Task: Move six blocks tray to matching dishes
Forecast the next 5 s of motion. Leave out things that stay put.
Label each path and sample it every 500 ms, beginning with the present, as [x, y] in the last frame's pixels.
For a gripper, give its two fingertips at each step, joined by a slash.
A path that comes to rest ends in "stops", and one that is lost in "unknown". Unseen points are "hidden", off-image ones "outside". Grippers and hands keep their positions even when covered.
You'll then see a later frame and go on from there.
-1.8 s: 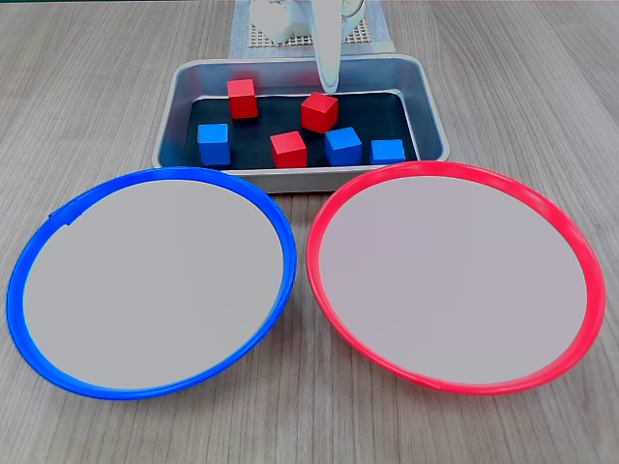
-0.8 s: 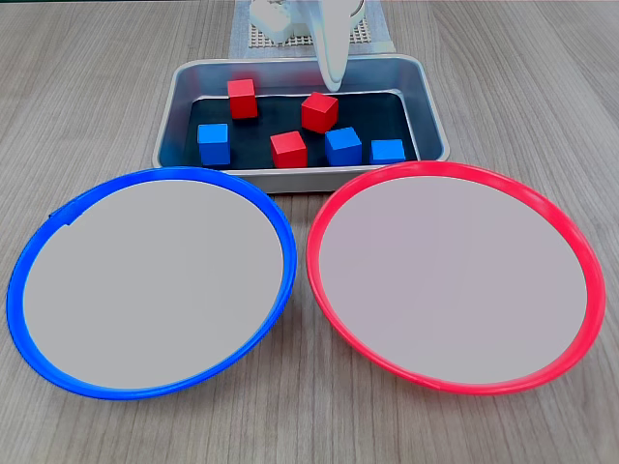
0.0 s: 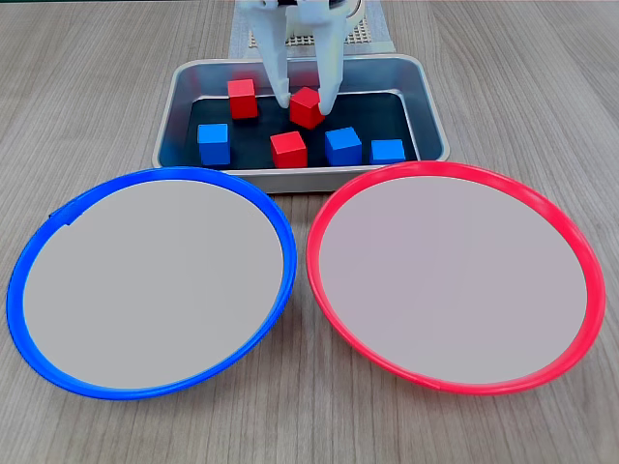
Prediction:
red cube: [307, 107] [331, 118] [439, 171] [463, 294] [481, 320] stops
red cube: [288, 151] [288, 151] [288, 151] [288, 151] [288, 151] [319, 132] [383, 178] [455, 277] stops
blue cube: [343, 147] [343, 147] [343, 147] [343, 147] [343, 147] [343, 147] [343, 147] [343, 147] [343, 147] [340, 144] [369, 144]
white robot gripper: [284, 106]/[324, 113] [311, 126]/[345, 132] [411, 184]/[458, 191] [337, 141]/[379, 151] [286, 116]/[311, 134] [307, 115]/[337, 142] [347, 115]/[370, 133] [378, 137]/[395, 141] [306, 123]/[351, 124] [313, 137]/[361, 132] [347, 145]/[391, 144]

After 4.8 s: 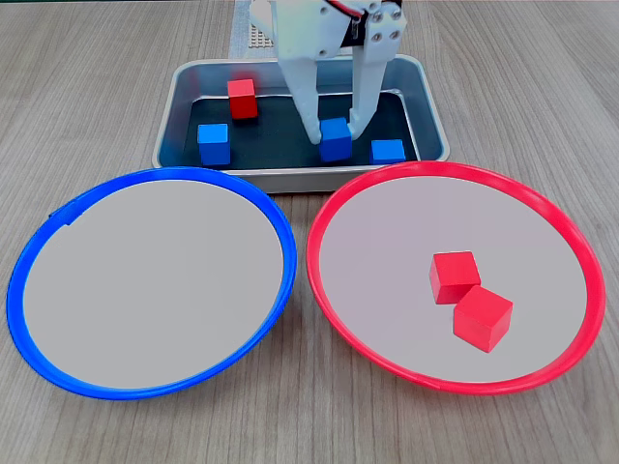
blue cube: [335, 139] [421, 151] [147, 186] [161, 330] stops
blue cube: [387, 157] [387, 157] [387, 157] [387, 157] [387, 157] [380, 150] [227, 158] [191, 266] [192, 292] stops
white robot gripper: [316, 143]/[353, 138] [394, 149]/[449, 153] [123, 176]/[164, 189] [252, 126]/[269, 125] [331, 149]/[391, 152] [353, 148]/[397, 149] [209, 148]/[253, 160] [170, 150]/[193, 154] [178, 150]/[202, 151] [189, 148]/[221, 150] [195, 158]/[234, 162]

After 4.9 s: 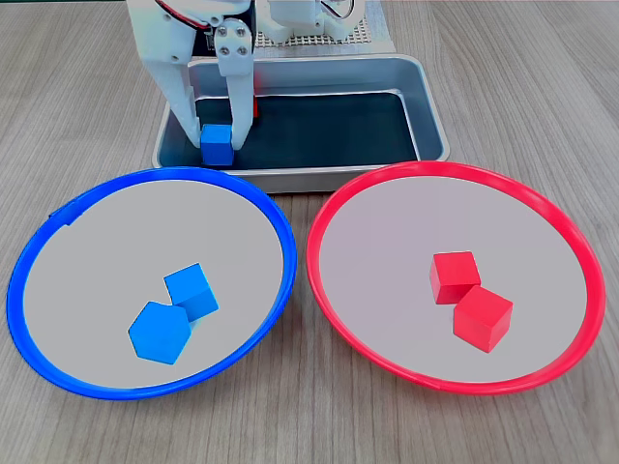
red cube: [242, 99] hidden [242, 99] [242, 99] [242, 99] [241, 97] [341, 122] [412, 247] [429, 323] [439, 335] [439, 335]
blue cube: [217, 145] [212, 198] [196, 242] [190, 259] stops
white robot gripper: [198, 147]/[236, 149] [183, 201]/[225, 216] [176, 160]/[229, 170] [197, 104]/[252, 103] [215, 98]/[263, 93] [221, 104]/[260, 101] [321, 132]/[367, 134] [383, 191]/[459, 205] [355, 162]/[408, 171] [311, 89]/[312, 83] [306, 93]/[305, 88]

